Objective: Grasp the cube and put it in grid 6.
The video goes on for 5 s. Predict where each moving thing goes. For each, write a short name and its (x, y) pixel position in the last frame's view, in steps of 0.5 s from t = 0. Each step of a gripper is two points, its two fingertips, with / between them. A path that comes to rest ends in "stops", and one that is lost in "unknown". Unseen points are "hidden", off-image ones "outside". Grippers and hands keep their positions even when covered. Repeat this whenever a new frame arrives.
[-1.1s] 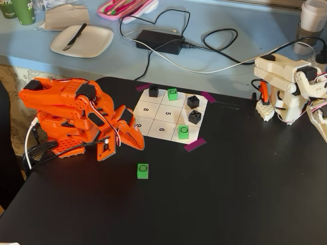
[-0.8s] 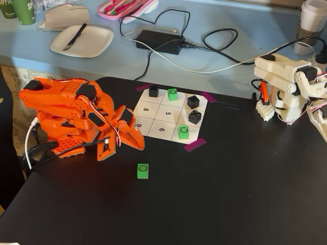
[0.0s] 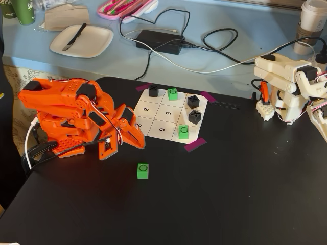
orange gripper: (143, 149)/(145, 147) (142, 148)/(144, 146) (138, 140)/(141, 138) (139, 135)/(142, 133) (139, 133)/(143, 132) (134, 148)/(143, 146) (131, 163)/(151, 161) (133, 168)/(151, 166) (132, 167)/(150, 165) (130, 170)/(147, 169) (128, 172)/(140, 172)

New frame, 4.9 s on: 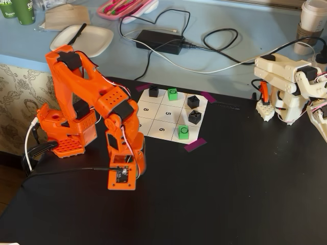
green cube with circle mark: hidden hidden hidden hidden (126, 163) (126, 163) (125, 165) (122, 175) stops
orange gripper: (128, 175)/(140, 175) (131, 161)/(140, 160) (134, 166)/(152, 166) (132, 158)/(150, 159) (137, 152)/(118, 146) (134, 163)/(115, 163) (135, 162)/(117, 162) (135, 150)/(129, 150) (139, 133)/(136, 134) (137, 144)/(136, 144) (135, 155)/(137, 153)

